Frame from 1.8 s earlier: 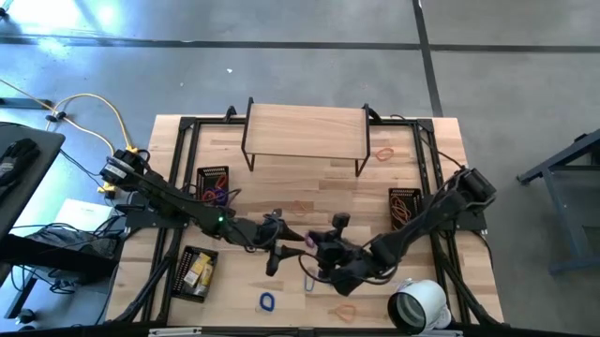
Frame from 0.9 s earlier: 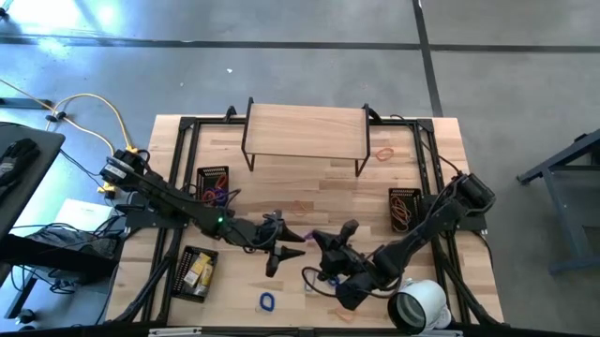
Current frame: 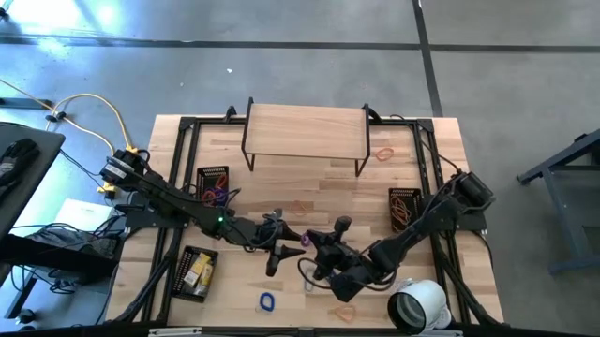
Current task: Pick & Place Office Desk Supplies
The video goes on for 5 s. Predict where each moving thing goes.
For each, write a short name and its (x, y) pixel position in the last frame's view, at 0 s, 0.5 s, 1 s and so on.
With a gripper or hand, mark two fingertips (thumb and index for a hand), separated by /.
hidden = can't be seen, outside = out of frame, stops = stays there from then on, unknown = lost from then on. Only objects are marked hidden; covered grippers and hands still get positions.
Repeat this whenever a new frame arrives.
purple carabiner: (306, 240) (304, 239) (304, 239) (301, 240) (299, 241) (272, 224) hidden hidden hidden hidden hidden
robot's left gripper: (306, 241)/(306, 252) (306, 238)/(306, 249) (305, 244)/(305, 245) (303, 248)/(303, 249) (300, 245)/(300, 246) (275, 229)/(275, 229) (241, 203)/(242, 203) (217, 192)/(218, 193) (211, 187)/(211, 187) (208, 195)/(209, 196) (202, 185)/(208, 191)
robot's right gripper: (308, 230)/(308, 230) (307, 230)/(307, 230) (306, 233)/(306, 233) (305, 244)/(306, 240) (306, 249)/(311, 233) (307, 250)/(312, 234) (308, 250)/(314, 234) (314, 253)/(320, 237) (313, 253)/(320, 237) stops

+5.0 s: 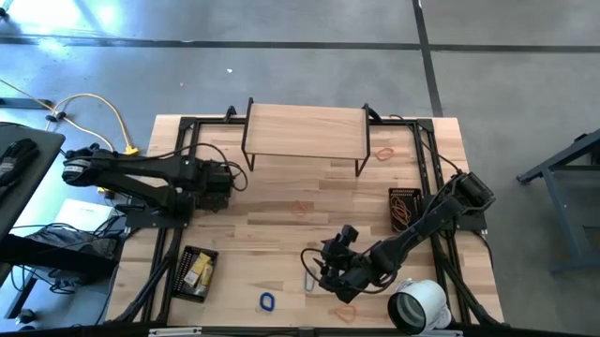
robot's left gripper: (202, 185)/(208, 191) (237, 215)/(239, 223) (241, 243)/(241, 253) (257, 280)/(254, 289) (264, 290)/(260, 300) (265, 291)/(261, 300) (265, 292)/(261, 301) (266, 291)/(262, 300) (267, 291)/(262, 299) (266, 289)/(263, 297) (271, 289)/(267, 298)

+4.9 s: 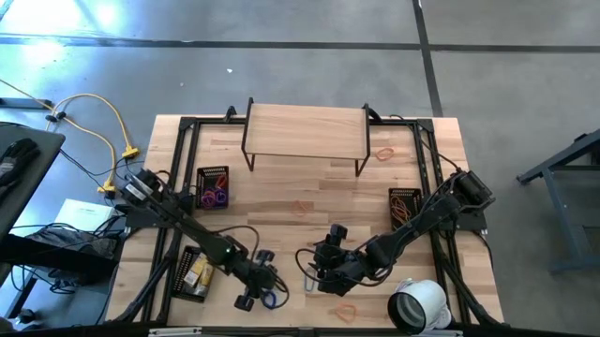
blue carabiner: (268, 300) (269, 299) (272, 300) (264, 290) (249, 249) hidden hidden hidden hidden hidden hidden
hand: outside outside outside (41, 77)/(40, 84) (142, 64)/(138, 72) (252, 53)/(246, 65) outside outside outside outside outside
robot's left gripper: (271, 288)/(267, 296) (271, 293)/(268, 299) (266, 296)/(266, 296) (261, 285)/(261, 285) (248, 245)/(248, 245) (212, 185)/(212, 185) (201, 180)/(201, 180) (209, 183)/(210, 184) (203, 182)/(204, 182) (197, 179)/(203, 183) (223, 182)/(227, 187)

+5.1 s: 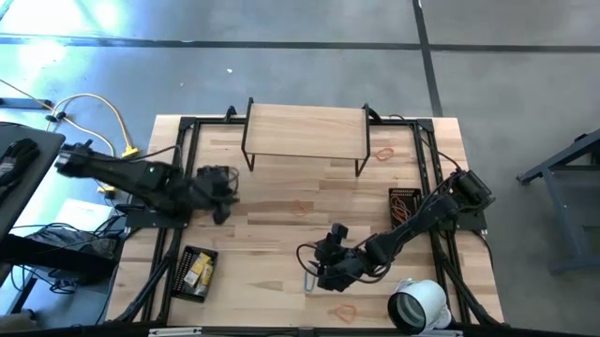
robot's left gripper: (237, 192)/(240, 198) (259, 230)/(259, 238) (263, 242)/(263, 250) (261, 245)/(261, 253) (262, 246)/(261, 253) (261, 246)/(261, 253) (261, 246)/(261, 253) (261, 246)/(261, 254) (261, 246)/(261, 254) (259, 250)/(259, 258) (259, 251)/(258, 259)
robot's right gripper: (310, 260)/(315, 244) (316, 247)/(316, 231) (297, 225)/(299, 210) (296, 229)/(297, 215) (296, 225)/(297, 215) (294, 219)/(296, 209) (299, 220)/(301, 212) (301, 214)/(301, 214) (308, 207)/(308, 207) (364, 197)/(364, 197) (403, 213)/(403, 213)

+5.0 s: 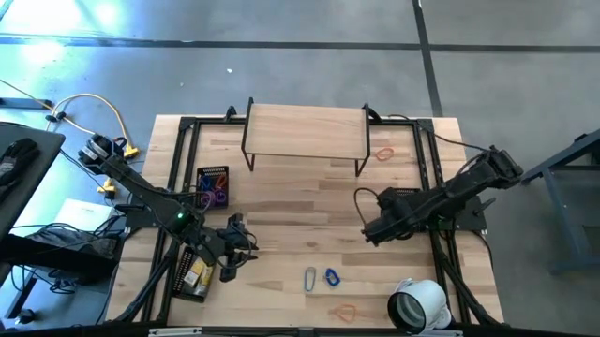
hand: outside outside outside outside outside outside outside outside outside (425, 303)/(450, 298) (440, 312)/(458, 304)
robot's left gripper: (259, 250)/(258, 258) (258, 252)/(257, 260) (258, 251)/(257, 259) (258, 251)/(258, 259) (258, 252)/(258, 259) (258, 251)/(257, 259) (258, 251)/(257, 259) (257, 250)/(256, 258) (258, 231)/(259, 239) (262, 212)/(263, 219) (266, 202)/(267, 209)
robot's right gripper: (401, 213)/(401, 213) (413, 206)/(413, 206) (407, 210)/(416, 204) (400, 171)/(413, 166) (387, 140)/(399, 139) (379, 147)/(390, 148) (381, 145)/(393, 147) (368, 133)/(379, 135) (377, 93)/(387, 97) (374, 65)/(383, 68) (399, 86)/(410, 81)

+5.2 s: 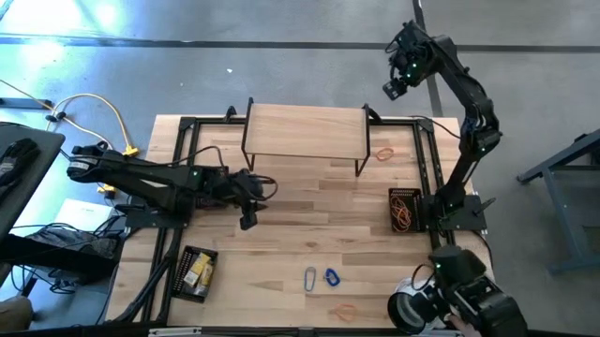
robot's right gripper: (398, 91)/(408, 85) (383, 84)/(390, 76) (390, 91)/(394, 85) (392, 111)/(393, 108) (395, 108)/(395, 107) (390, 92)/(390, 92) (383, 108)/(383, 108) (379, 125)/(379, 125) (384, 156)/(384, 156) (362, 195)/(362, 195) (379, 199)/(379, 199)

